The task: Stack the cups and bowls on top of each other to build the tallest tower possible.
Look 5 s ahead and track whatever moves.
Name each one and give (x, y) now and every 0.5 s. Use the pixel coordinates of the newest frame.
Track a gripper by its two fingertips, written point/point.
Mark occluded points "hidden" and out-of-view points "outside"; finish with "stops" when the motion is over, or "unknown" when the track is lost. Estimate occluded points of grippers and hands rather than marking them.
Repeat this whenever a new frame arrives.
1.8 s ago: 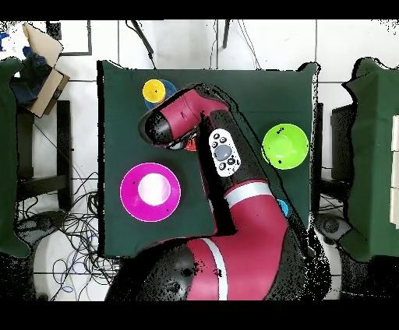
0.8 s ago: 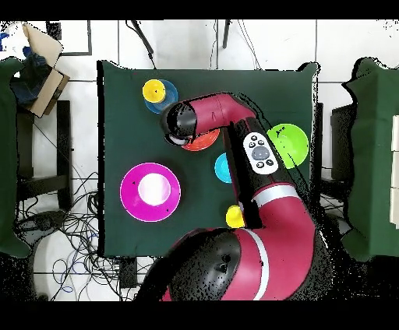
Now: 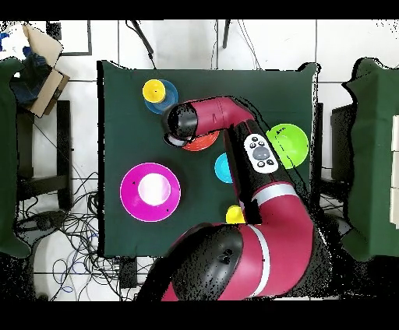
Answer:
gripper: (178, 128)/(189, 133) (179, 127)/(189, 132) (179, 126)/(189, 131) (174, 123)/(185, 128) (162, 119)/(173, 124) (153, 131)/(165, 135) (151, 135)/(163, 140) (148, 135)/(159, 141) (137, 150)/(147, 157) (137, 154)/(145, 163) (144, 149)/(152, 157)

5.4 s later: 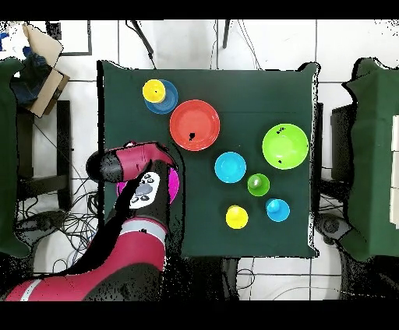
magenta bowl: (148, 186) (151, 184) (155, 194) (157, 211) (160, 214) (160, 214) (160, 214) (161, 214) (164, 210) (175, 190) (180, 167)
gripper: (144, 147)/(152, 156) (144, 154)/(151, 163) (143, 161)/(150, 170) (135, 172)/(142, 181) (132, 171)/(139, 181) (139, 176)/(146, 185) (148, 186)/(154, 195) (149, 190)/(154, 197) (158, 187)/(158, 187) (170, 164)/(170, 164) (173, 140)/(173, 140)

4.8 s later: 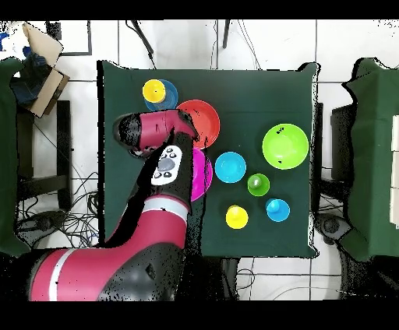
magenta bowl: (182, 174) (176, 158) (175, 152) (179, 147) (184, 138) (186, 135) (190, 129) (193, 124) (198, 116) (199, 114) (199, 113)
red bowl: (195, 125) (199, 115) (199, 115) (199, 115) (199, 115) (199, 115) (199, 115) (199, 115) hidden hidden hidden
gripper: (173, 149)/(173, 149) (169, 133)/(169, 133) (164, 128)/(164, 128) (165, 129)/(165, 129) (166, 117)/(166, 117) (169, 114)/(169, 114) (176, 110)/(176, 110) (178, 106)/(178, 106) (176, 100)/(182, 103) (175, 96)/(184, 100) (175, 91)/(185, 96)

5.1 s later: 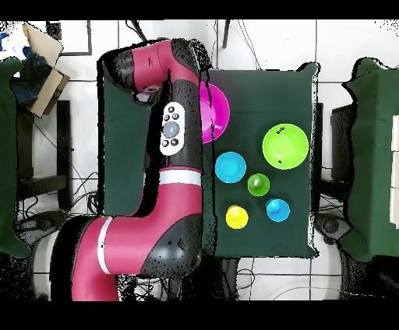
gripper: (175, 91)/(185, 96) (176, 102)/(186, 107) (183, 125)/(193, 131) (212, 138)/(221, 145) (247, 138)/(257, 144) (253, 132)/(264, 139) (249, 132)/(260, 137) (250, 136)/(261, 140) (255, 137)/(267, 141) (260, 137)/(271, 141) (259, 135)/(270, 139)

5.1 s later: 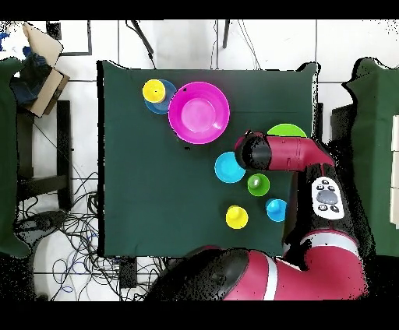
lime green bowl: (285, 146) (285, 146) (281, 146) (285, 156) (291, 167) (291, 172) (275, 163) (243, 135) (216, 113) (207, 108) (210, 110)
gripper: (258, 135)/(269, 139) (253, 138)/(264, 142) (256, 151)/(266, 154) (263, 159)/(267, 160) (276, 155)/(276, 155) (277, 165)/(277, 165) (251, 157)/(251, 157) (218, 125)/(218, 125) (187, 110)/(187, 110) (185, 105)/(185, 105) (193, 110)/(193, 110)

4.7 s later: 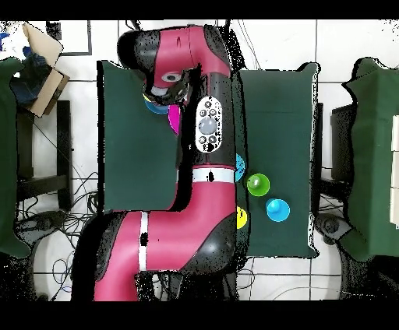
lime green bowl: (209, 108) (211, 110) (205, 110) (199, 114) (196, 117) stops
gripper: (187, 107)/(187, 107) (194, 111)/(194, 111) (189, 110)/(189, 110) (181, 115)/(181, 115) (177, 122)/(183, 123) (176, 117)/(187, 118) (173, 111)/(184, 113) (170, 99)/(182, 101) (159, 94)/(171, 96) (146, 99)/(157, 102) (140, 100)/(151, 103)

